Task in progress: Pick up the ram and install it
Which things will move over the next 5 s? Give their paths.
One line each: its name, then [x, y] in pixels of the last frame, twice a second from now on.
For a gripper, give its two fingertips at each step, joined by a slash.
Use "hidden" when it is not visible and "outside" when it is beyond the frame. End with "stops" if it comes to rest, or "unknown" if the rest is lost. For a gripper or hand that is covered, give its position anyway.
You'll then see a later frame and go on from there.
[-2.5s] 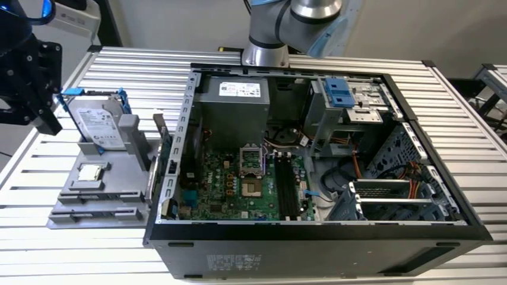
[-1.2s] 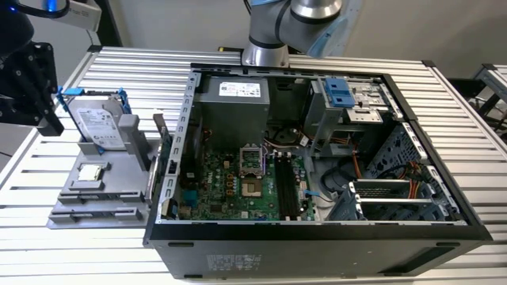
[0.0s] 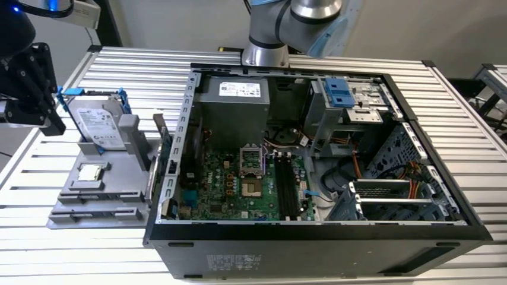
gripper: [57, 131]/[57, 131] [60, 100]/[43, 151] [60, 100]/[43, 151] [62, 102]/[43, 152] [66, 106]/[45, 156] [70, 110]/[49, 160] [71, 114]/[51, 164] [73, 118]/[52, 167] [74, 119]/[53, 168] [75, 123]/[55, 173] [76, 128]/[56, 177]

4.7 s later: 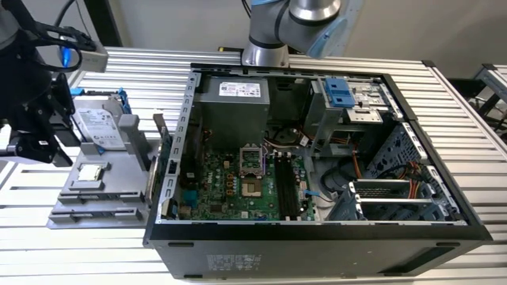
gripper: [75, 126]/[54, 175] [77, 130]/[57, 179] [79, 134]/[60, 182] [81, 138]/[63, 186] [84, 142]/[66, 189] [86, 145]/[69, 192] [88, 149]/[72, 196] [90, 152]/[74, 198] [92, 155]/[77, 201] [93, 160]/[78, 206] [93, 168]/[78, 215]

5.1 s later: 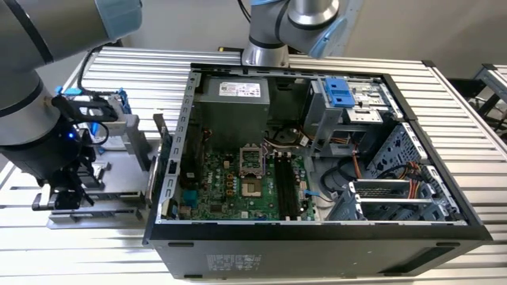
gripper: [94, 169]/[78, 216] [95, 173]/[80, 220] [97, 175]/[82, 222] [97, 179]/[83, 226] [95, 186]/[81, 234] [98, 184]/[85, 232] [99, 185]/[86, 231] [99, 185]/[86, 232] [99, 185]/[86, 232] [96, 210]/[96, 210] [96, 210]/[96, 210]

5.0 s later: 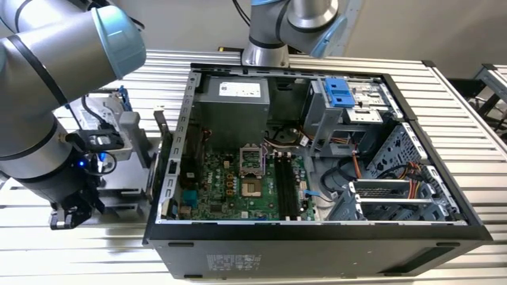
RAM stick: [97, 210] [97, 209] [93, 205] [88, 199] [84, 195] [80, 190] [77, 186] [71, 179] [64, 170] [56, 162] [48, 152]
gripper: [96, 210]/[96, 210] [96, 210]/[96, 210] [93, 206]/[93, 206] [88, 199]/[88, 199] [83, 193]/[83, 193] [81, 191]/[81, 191] [77, 186]/[77, 186] [71, 178]/[71, 178] [64, 170]/[64, 170] [56, 160]/[56, 160] [48, 150]/[48, 150]

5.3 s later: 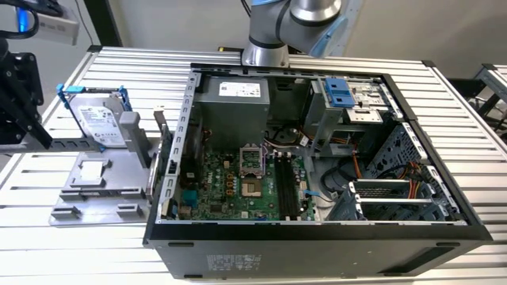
RAM stick: [43, 146] [42, 145] [41, 144] [48, 143] [62, 143] [73, 142] [78, 140] [80, 138] [93, 138] [111, 139] [129, 139]
gripper: [43, 144]/[43, 144] [42, 141]/[42, 141] [42, 141]/[42, 141] [47, 141]/[47, 141] [65, 141]/[65, 141] [77, 140]/[77, 140] [78, 137]/[78, 137] [78, 136]/[78, 136] [94, 136]/[94, 136] [113, 137]/[113, 137] [132, 137]/[132, 137]

